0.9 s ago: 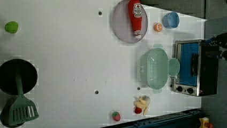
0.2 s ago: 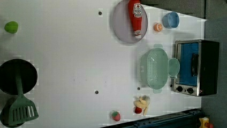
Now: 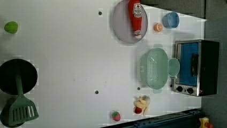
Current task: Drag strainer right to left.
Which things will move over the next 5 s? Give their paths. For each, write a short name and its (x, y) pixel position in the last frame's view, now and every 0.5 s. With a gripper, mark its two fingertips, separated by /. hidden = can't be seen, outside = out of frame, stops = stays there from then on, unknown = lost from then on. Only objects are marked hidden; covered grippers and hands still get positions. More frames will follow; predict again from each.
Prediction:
green oval strainer: (155, 69) (155, 69) (154, 69) (150, 70) (147, 71) (140, 72) (129, 73) (120, 73) (112, 74) (104, 74) (94, 75)
black two-finger gripper: outside outside (146, 68)/(151, 82) (142, 67)/(146, 82) (138, 66)/(141, 81) (130, 65)/(132, 81) (116, 65)/(119, 81) (106, 65)/(109, 82) (99, 66)/(101, 84) (90, 67)/(92, 85) (78, 67)/(80, 86)

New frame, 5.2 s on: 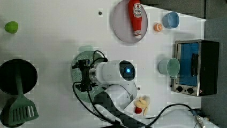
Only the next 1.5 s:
black two-finger gripper: (72, 68)/(75, 86) (76, 70)/(81, 88) (115, 48)/(125, 66) outside

